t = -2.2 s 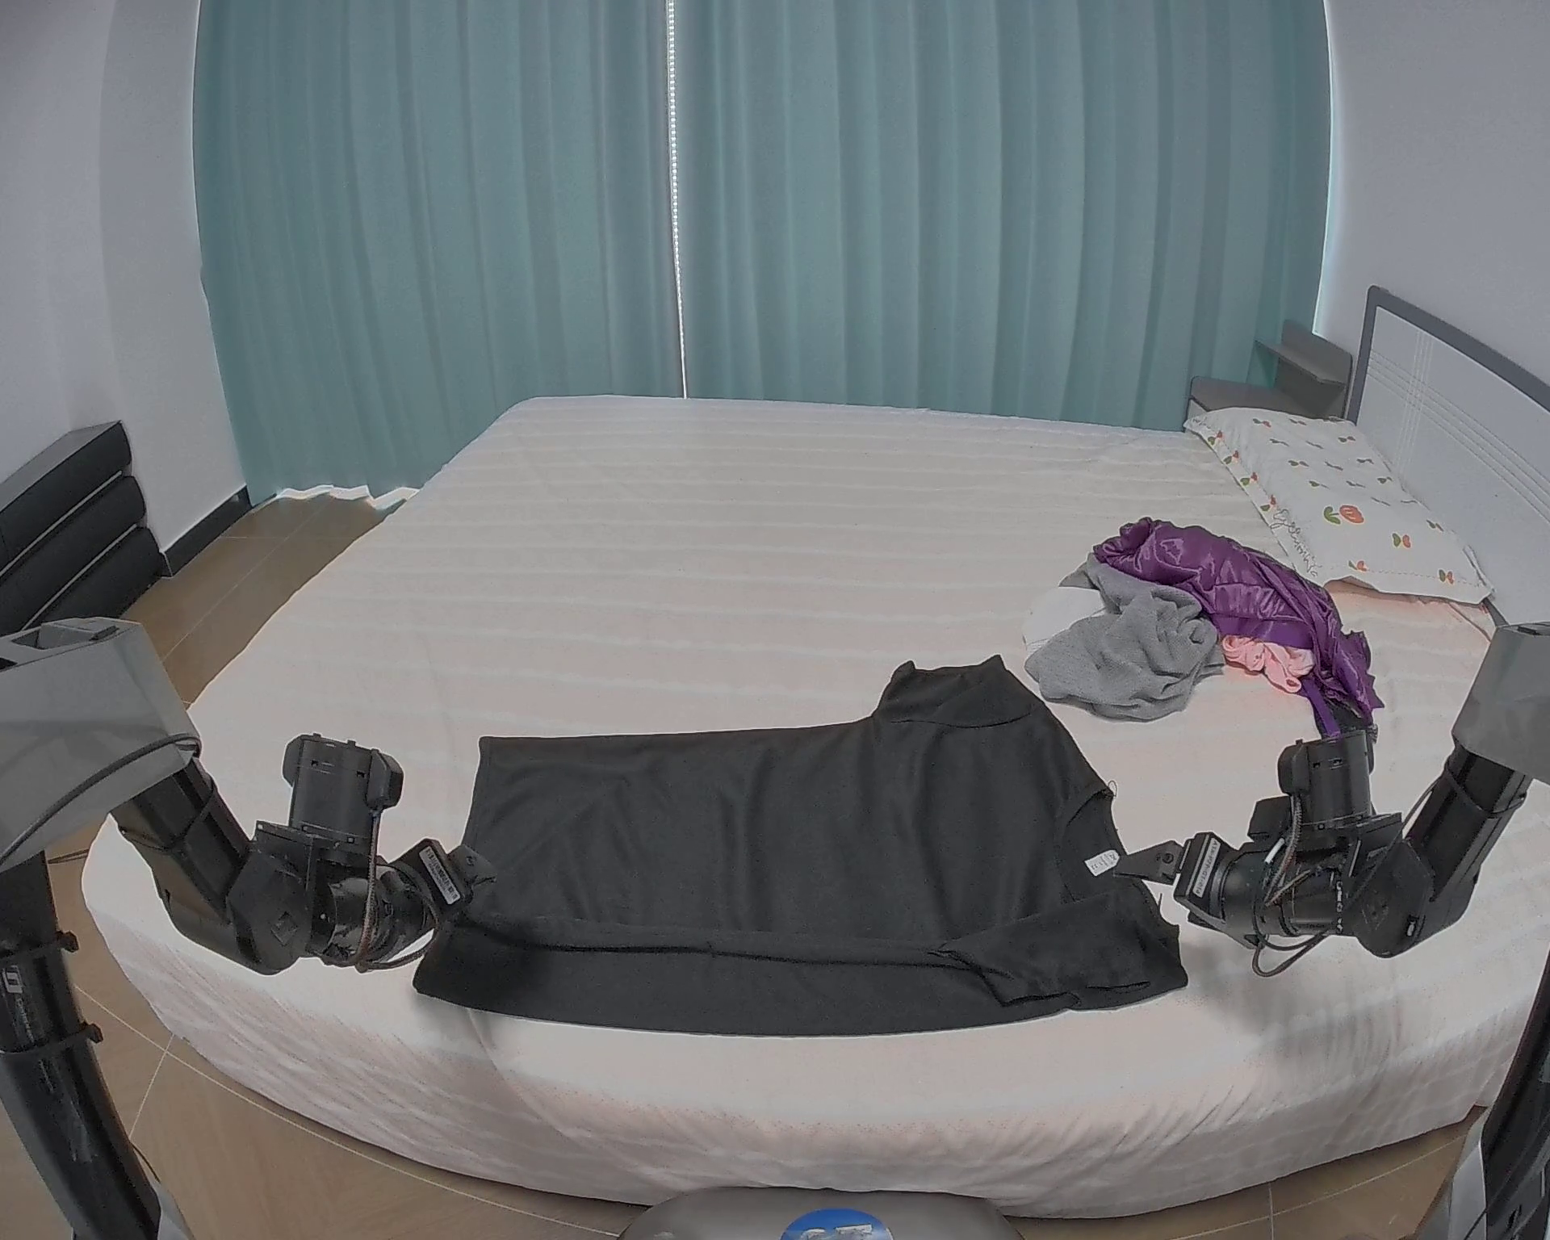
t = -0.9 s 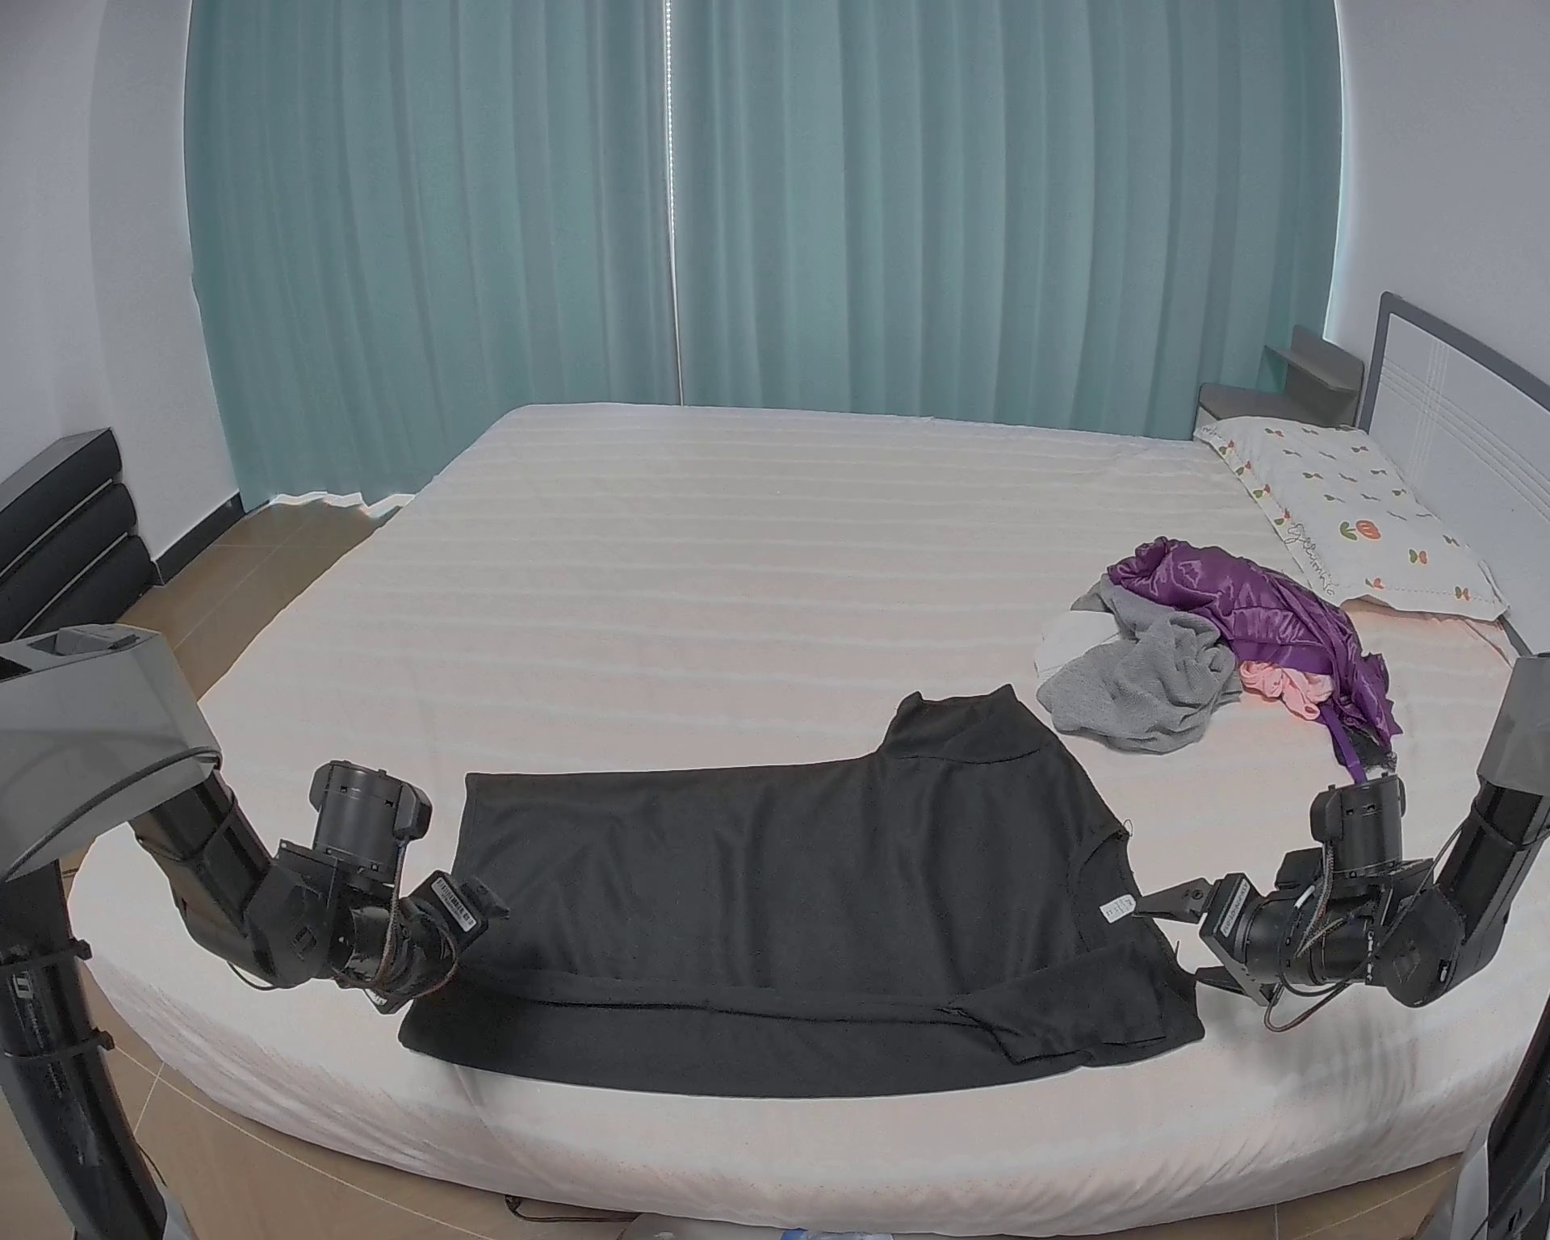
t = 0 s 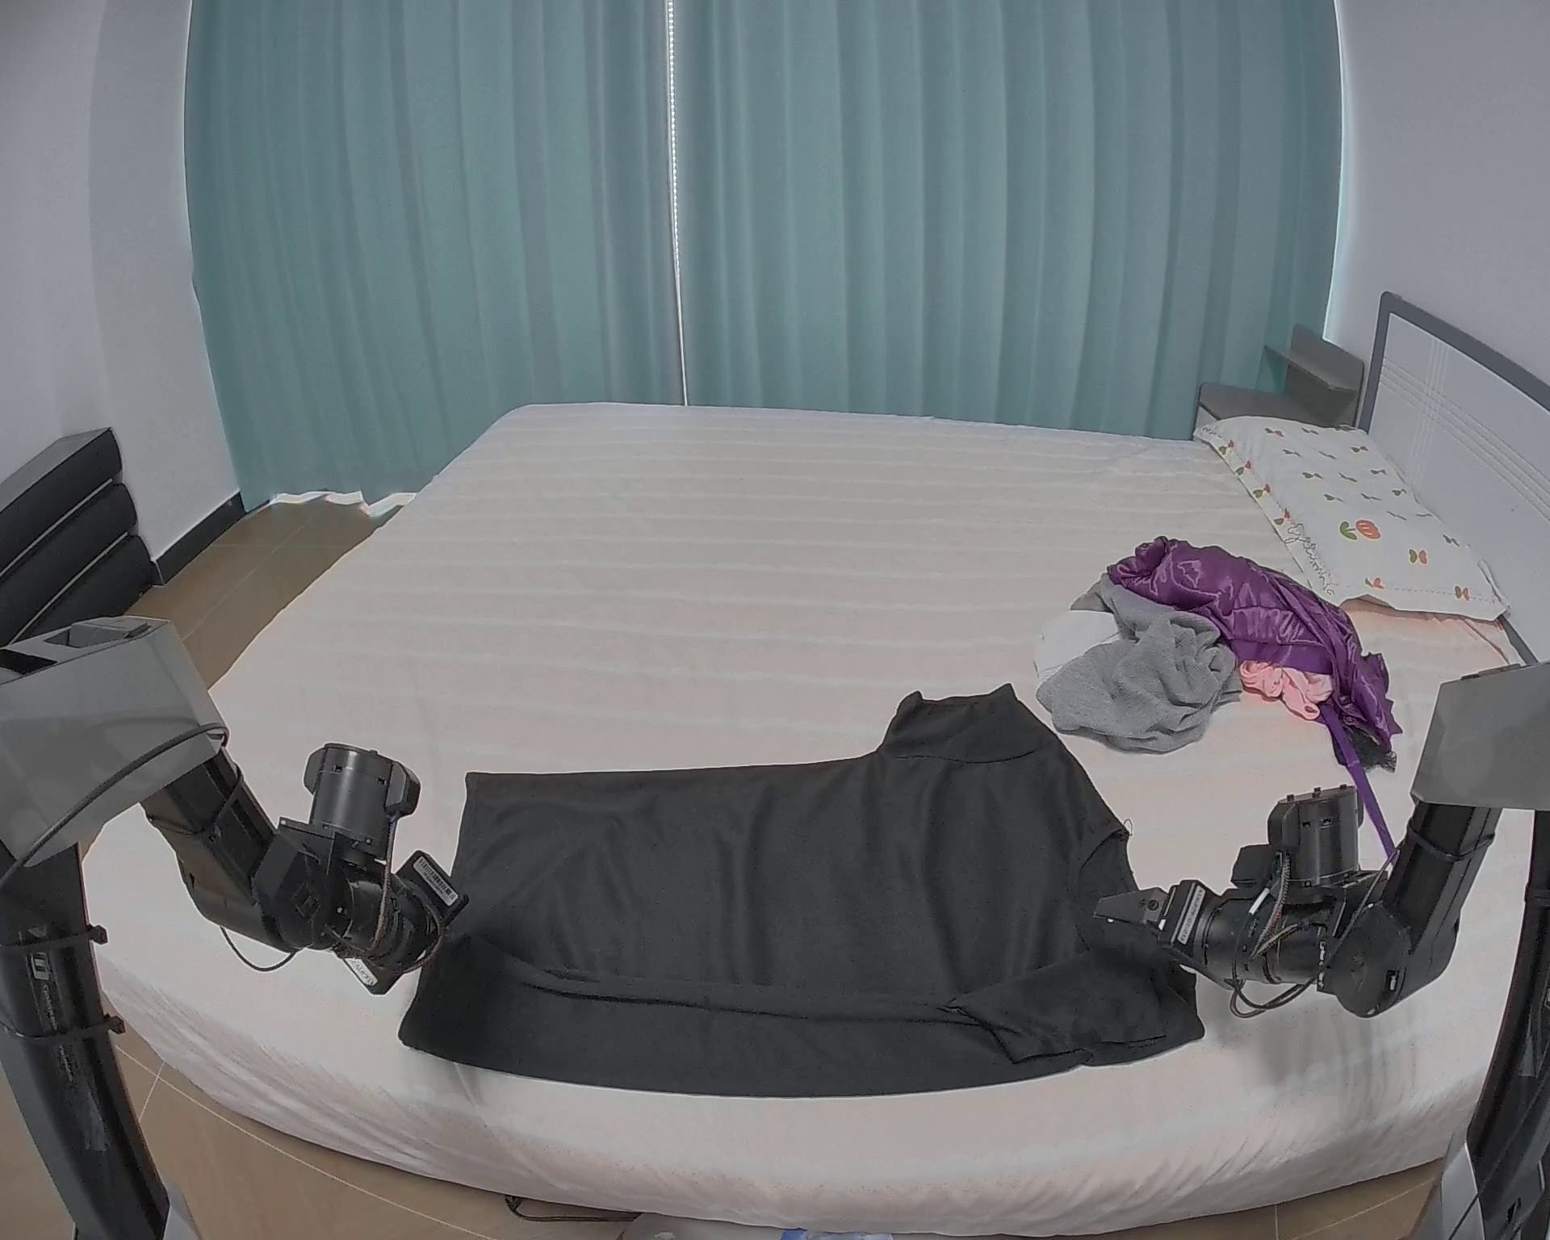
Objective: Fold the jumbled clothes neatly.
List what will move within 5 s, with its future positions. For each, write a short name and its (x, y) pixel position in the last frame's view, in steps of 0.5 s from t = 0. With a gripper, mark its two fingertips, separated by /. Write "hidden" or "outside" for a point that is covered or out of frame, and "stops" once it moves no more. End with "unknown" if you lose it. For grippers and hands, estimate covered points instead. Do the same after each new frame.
robot's left gripper: (439, 931)/(443, 927) (437, 934)/(441, 930) (430, 940)/(434, 936) (441, 941)/(445, 937) (412, 971)/(477, 902) (421, 981)/(496, 907) (422, 973)/(497, 899) (424, 959)/(495, 883) (434, 929)/(515, 881) (444, 922)/(526, 895) (448, 942)/(521, 920)

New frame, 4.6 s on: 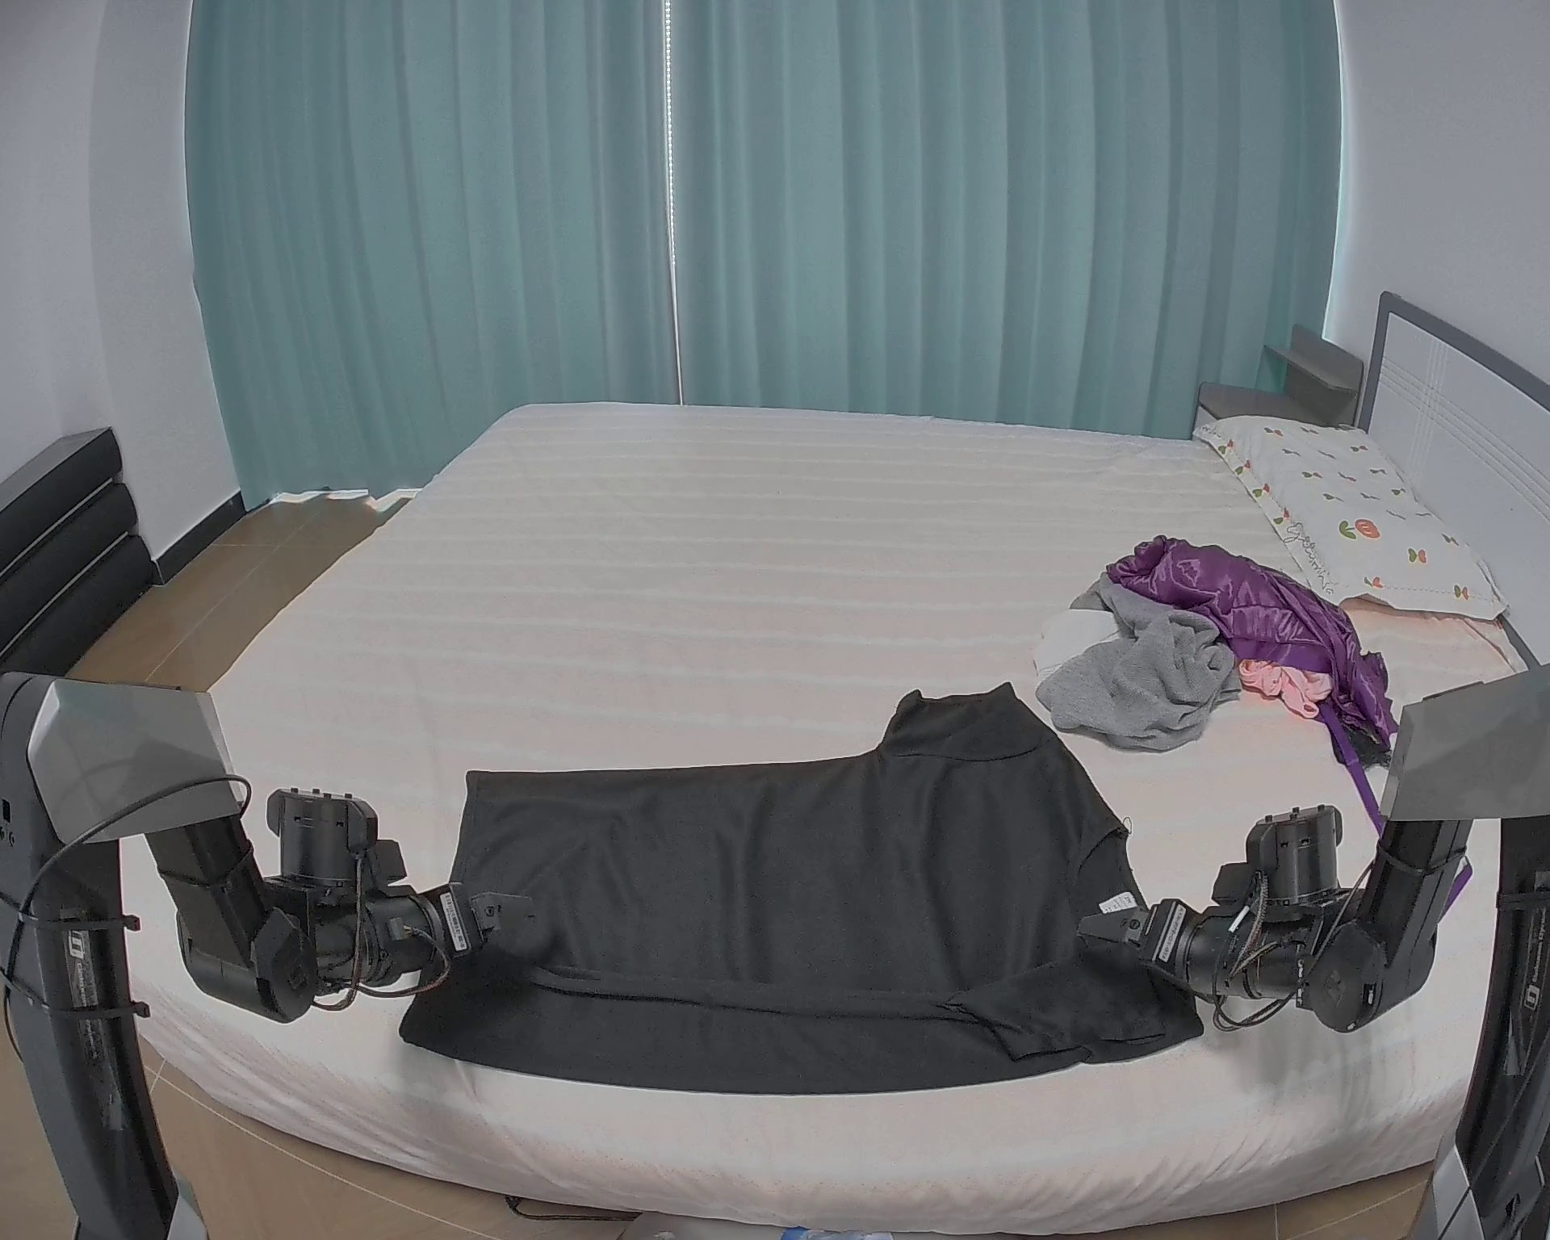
robot's left gripper: (444, 928)/(527, 902) (459, 940)/(504, 927) (460, 940)/(465, 938) (458, 940)/(463, 937) (459, 941)/(464, 939) (457, 944)/(463, 942) (442, 940)/(448, 938) (428, 932)/(433, 930) (407, 930)/(413, 928) (420, 932)/(426, 930) (443, 925)/(448, 922)
robot's right gripper: (1085, 928)/(1152, 967) (1083, 928)/(1151, 968) (1081, 916)/(1148, 956) (1068, 918)/(1136, 951) (1065, 933)/(1135, 959) (1113, 935)/(1117, 936) (1147, 921)/(1151, 922) (1177, 902)/(1181, 904) (1192, 908)/(1195, 910) (1185, 892)/(1188, 894) (1157, 877)/(1160, 879)

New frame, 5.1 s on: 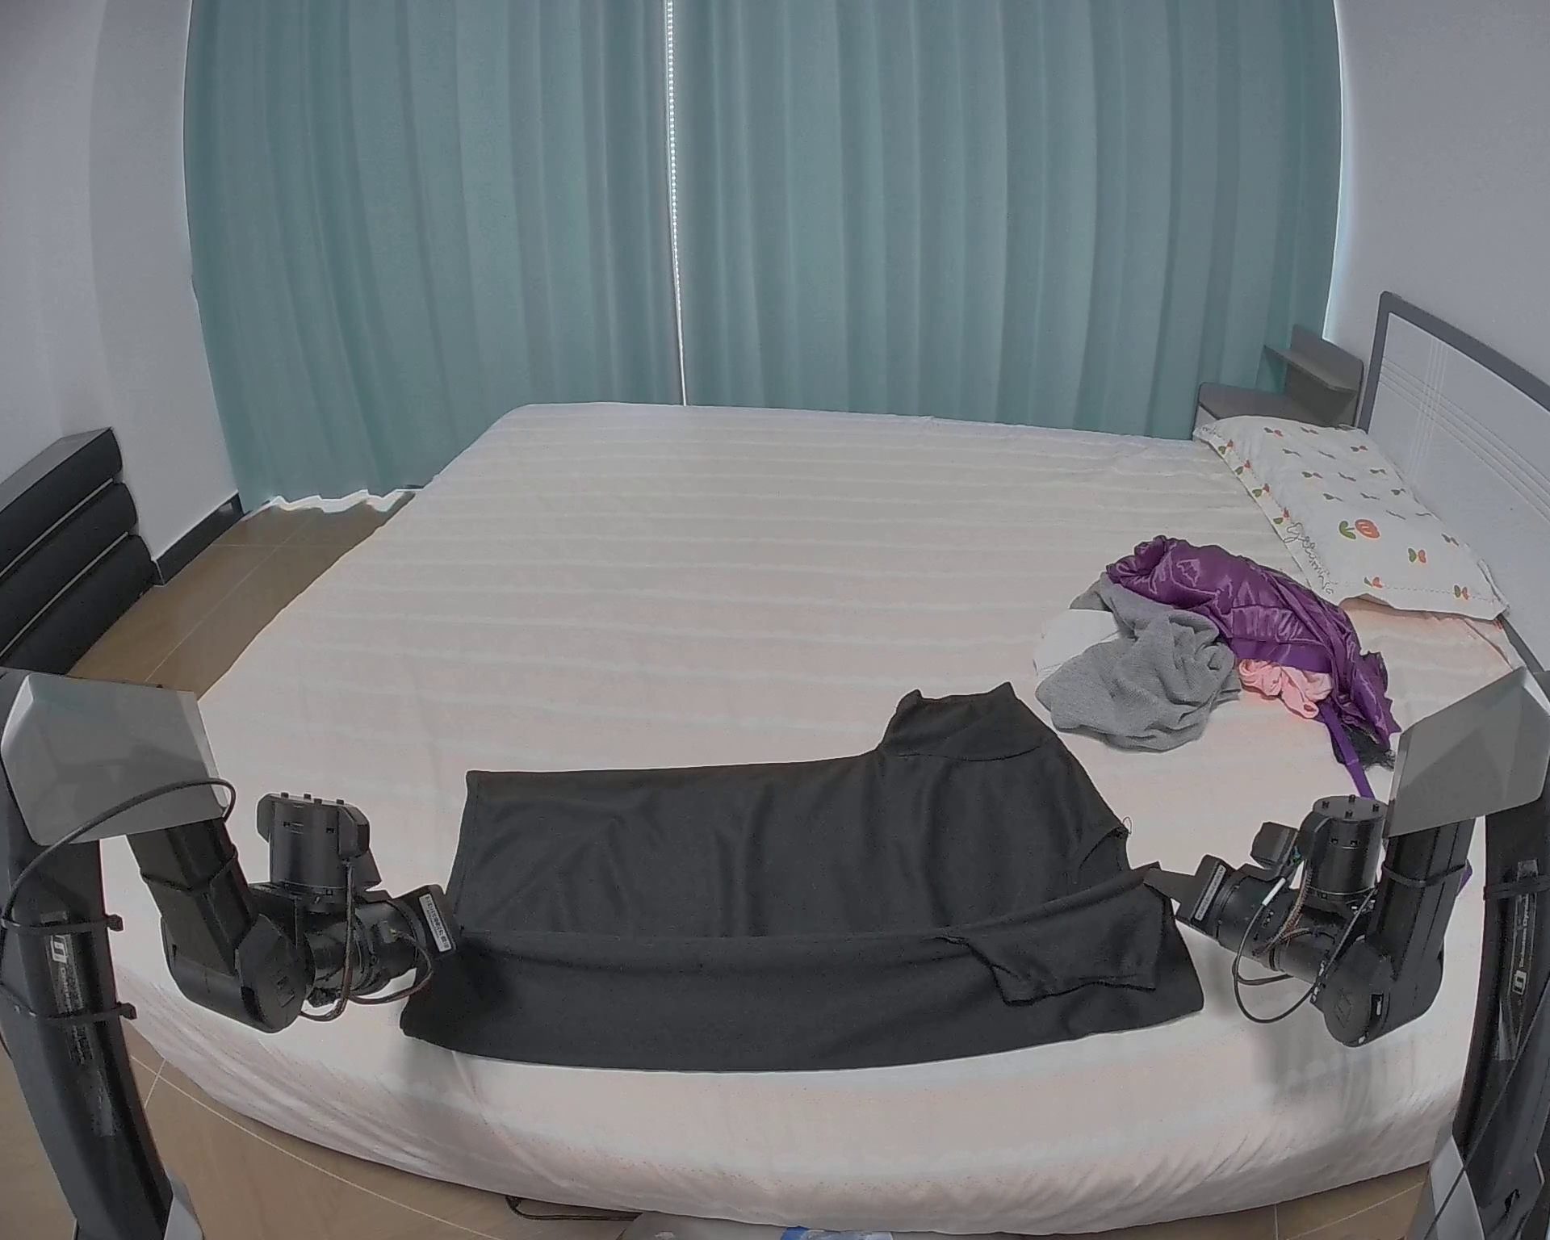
black T-shirt: (819, 903) (816, 901) (815, 899) (814, 897) (813, 886) (811, 872) stops
robot's left gripper: (447, 922)/(452, 920) (458, 921)/(464, 918) (423, 945)/(500, 898) (387, 981)/(459, 921) (380, 994)/(448, 928) stops
robot's right gripper: (1153, 876)/(1157, 878) (1142, 882)/(1145, 884) (1115, 872)/(1168, 912) (1123, 885)/(1174, 945) (1092, 919)/(1145, 980) (1073, 921)/(1128, 986) (1061, 876)/(1115, 952) (1056, 879)/(1114, 951) (1087, 913)/(1092, 919) (1100, 898)/(1103, 903) (1097, 942)/(1118, 967)

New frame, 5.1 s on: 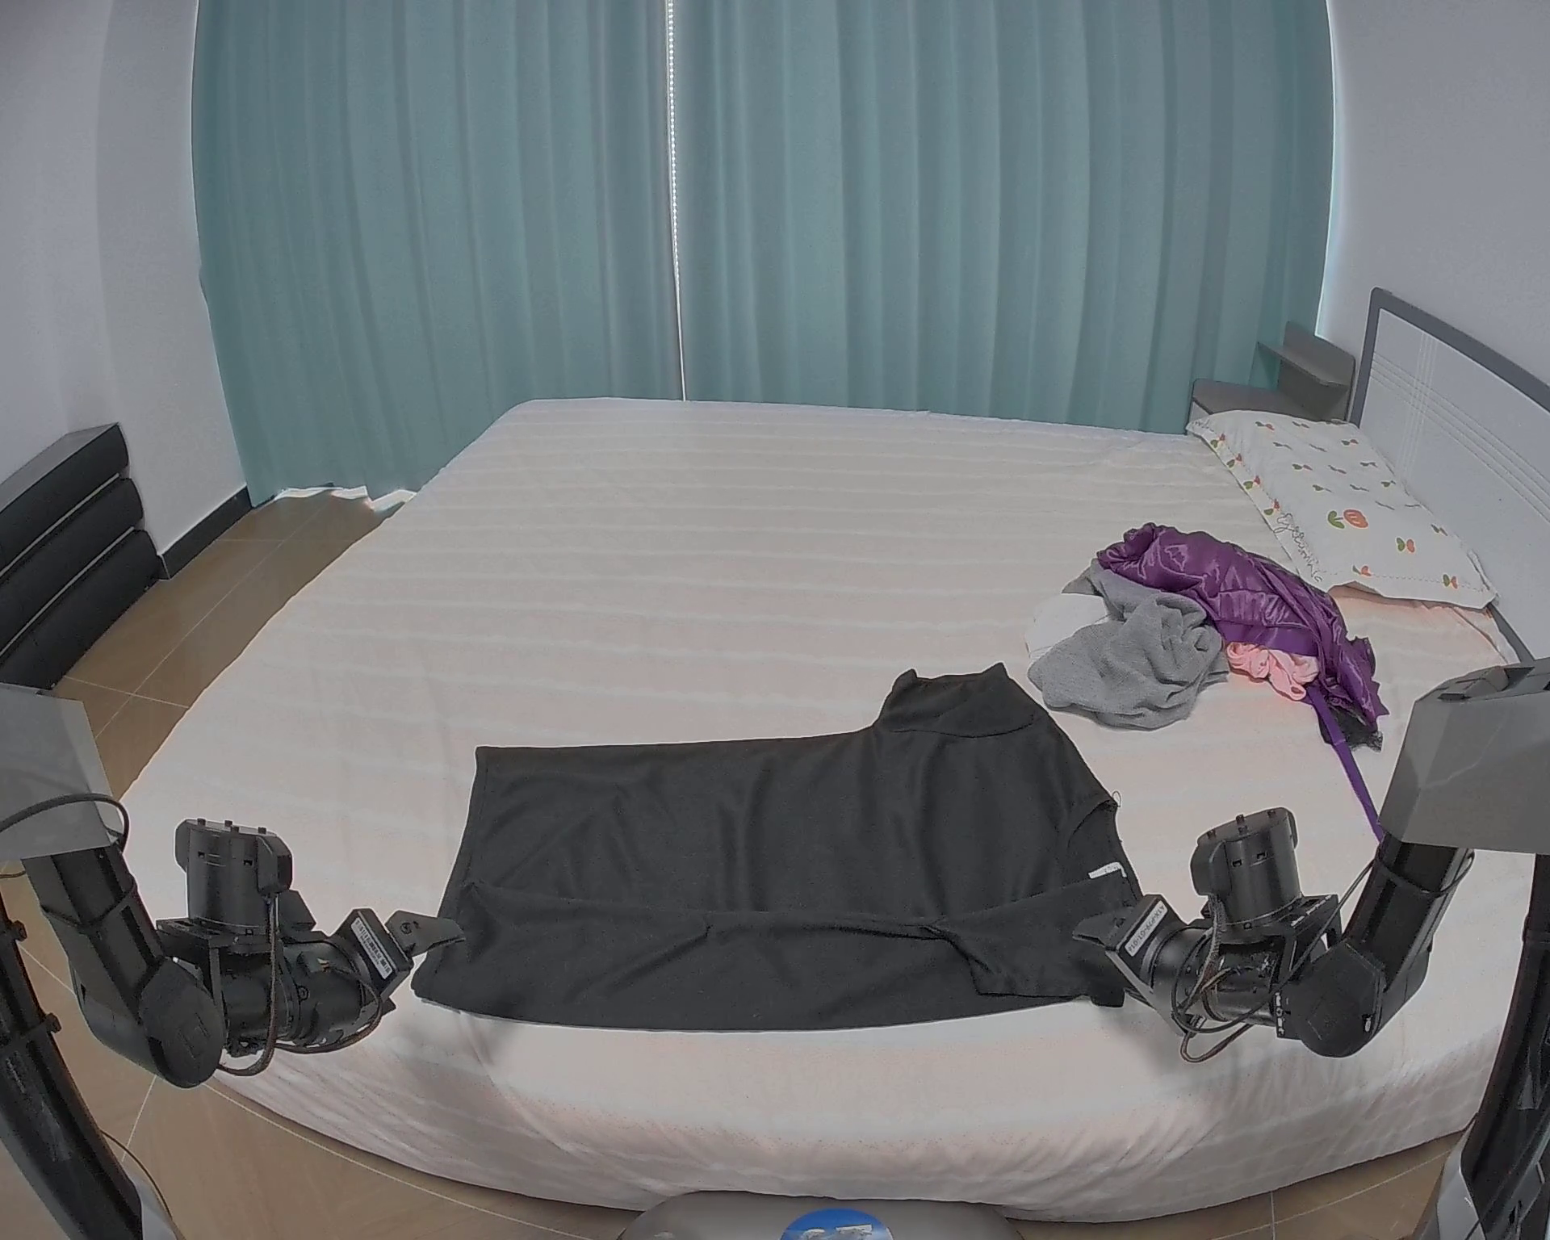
black T-shirt: (811, 872) (812, 882) (813, 892) (814, 903) stops
robot's left gripper: (390, 998)/(455, 929) (389, 990)/(453, 919) (390, 983)/(452, 910) (392, 985)/(455, 912) (394, 979)/(457, 907) (409, 883)/(471, 807) (448, 783)/(514, 725) (446, 790)/(510, 738) (453, 800)/(517, 749) (475, 773)/(478, 771) (477, 773)/(481, 770)
robot's right gripper: (1085, 931)/(1131, 984) (1096, 894)/(1155, 972) (1099, 893)/(1157, 971) (1097, 895)/(1154, 972) (1099, 893)/(1156, 971) (1098, 874)/(1150, 954) (1106, 855)/(1149, 938) (1102, 862)/(1142, 944) (1099, 868)/(1140, 950) (1099, 870)/(1140, 951) (1077, 847)/(1130, 918)

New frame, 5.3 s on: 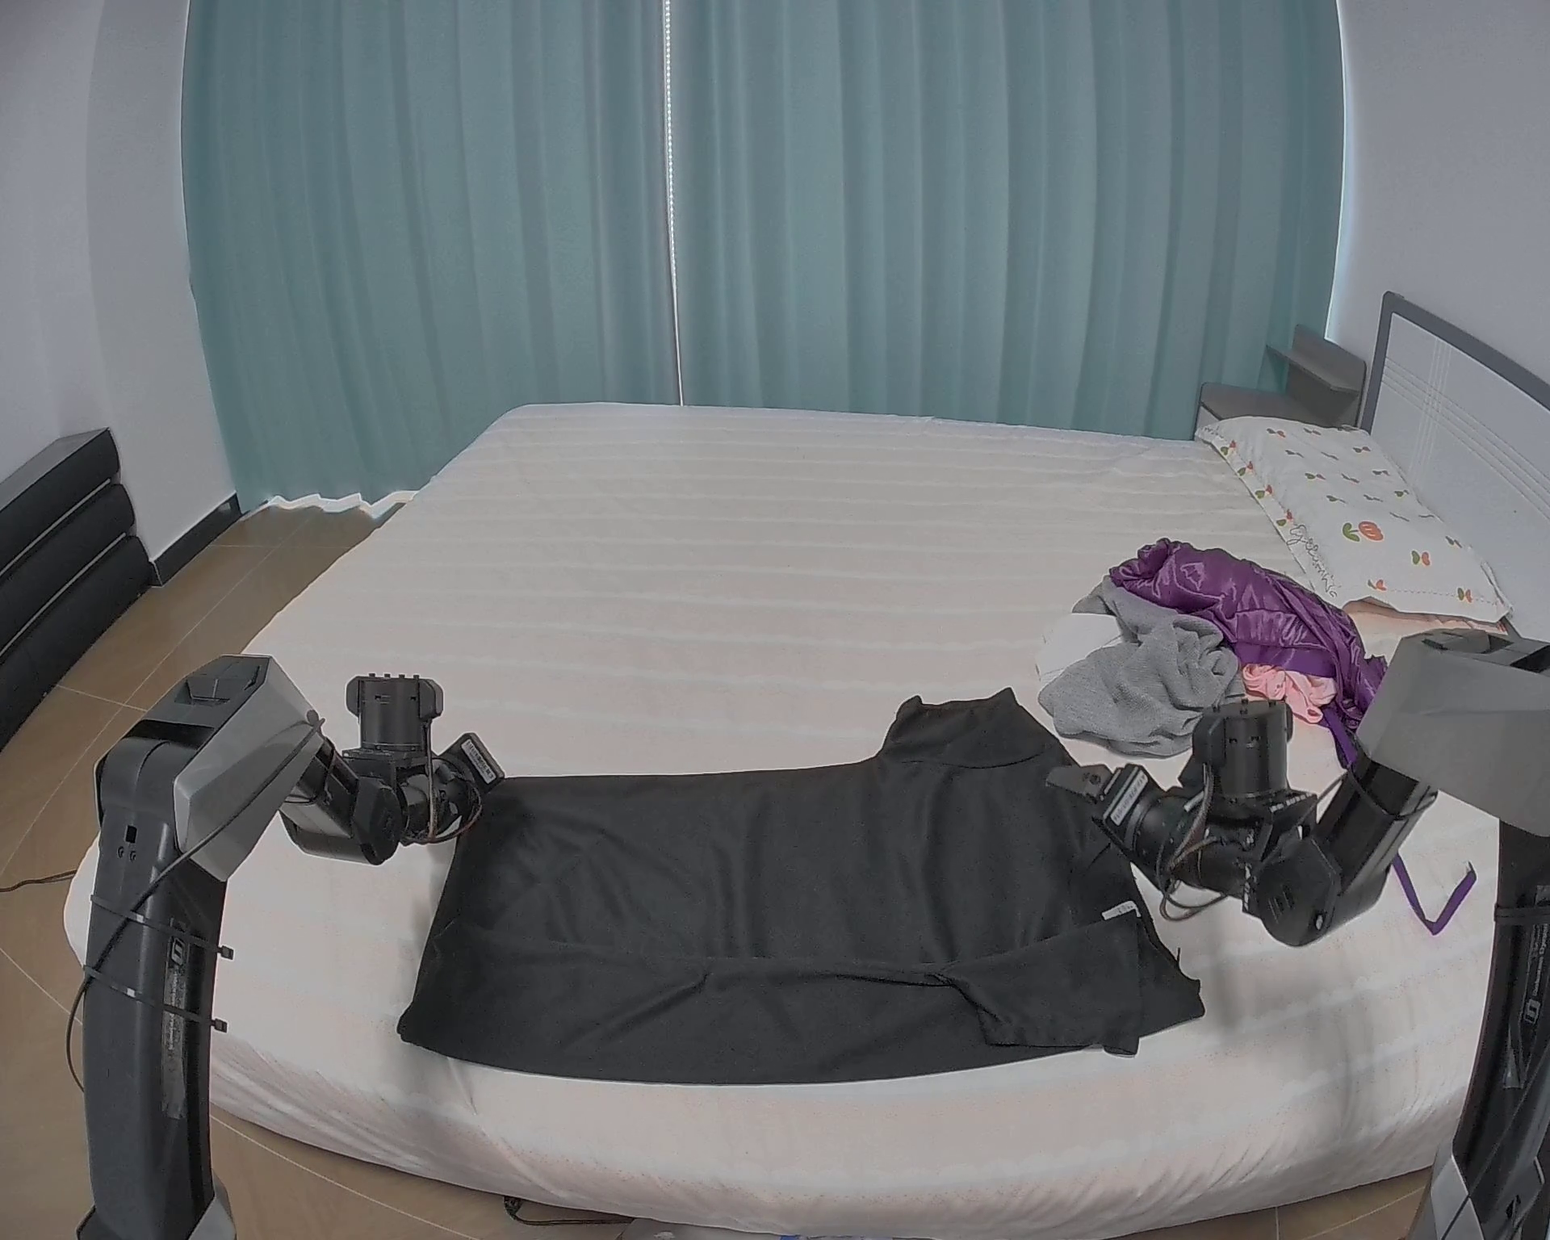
black T-shirt: (814, 913) (814, 913) (814, 913) (814, 913) (814, 911) (808, 904) (805, 899) (805, 911) (807, 931) (809, 948) (809, 955)
robot's left gripper: (479, 778)/(482, 774) (479, 786)/(482, 783) (479, 790)/(483, 786) (479, 789)/(482, 786) (476, 777)/(480, 774) (463, 757)/(467, 754) (454, 744)/(458, 741) (449, 764)/(453, 761) (442, 827)/(446, 823) (434, 873)/(439, 870) (428, 870)/(432, 867)
robot's right gripper: (1055, 782)/(1116, 847) (1012, 709)/(1084, 754) (1009, 707)/(1081, 744) (1031, 731)/(1056, 744) (1053, 734)/(1057, 737) (1081, 721)/(1085, 724) (1105, 697)/(1108, 700) (1111, 734)/(1114, 738) (1120, 790)/(1123, 794) (1132, 841)/(1135, 845) (1148, 834)/(1152, 838)

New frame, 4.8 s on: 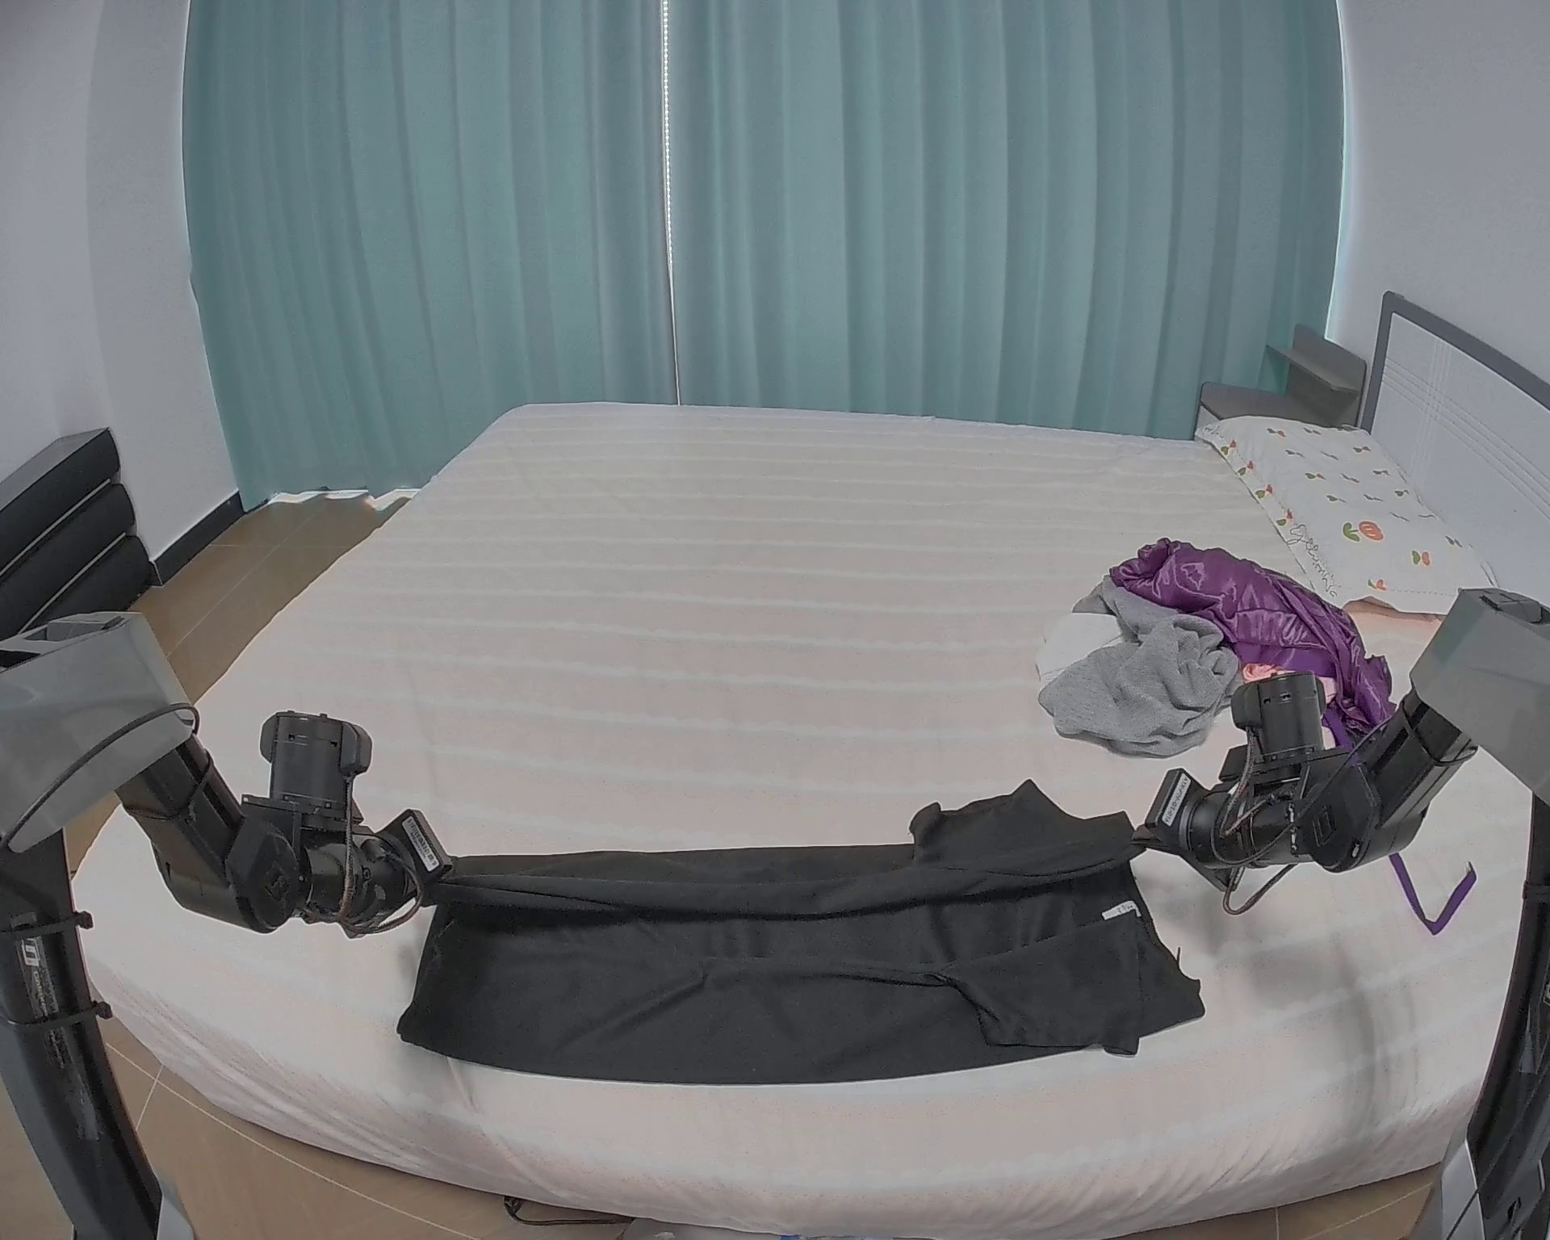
black T-shirt: (809, 952) (809, 959) (809, 959) (809, 959) (809, 959) (806, 958) (804, 957) (804, 957) (806, 957) (806, 944) (804, 918)
robot's left gripper: (431, 874)/(435, 871) (428, 888)/(432, 884) (415, 928)/(451, 901) (392, 896)/(467, 835) (419, 885)/(495, 831) (440, 841)/(444, 838) (430, 825)/(434, 821) (428, 826)/(432, 822) (406, 860)/(457, 805) (380, 915)/(444, 842) (372, 936)/(437, 861)
robot's right gripper: (1141, 837)/(1145, 840) (1152, 867)/(1156, 870) (1116, 883)/(1165, 914) (1111, 810)/(1175, 866) (1108, 814)/(1167, 873) (1110, 804)/(1167, 865) (1106, 818)/(1143, 854) (1135, 819)/(1139, 823) (1114, 786)/(1166, 850) (1138, 825)/(1190, 896) (1150, 841)/(1198, 917)

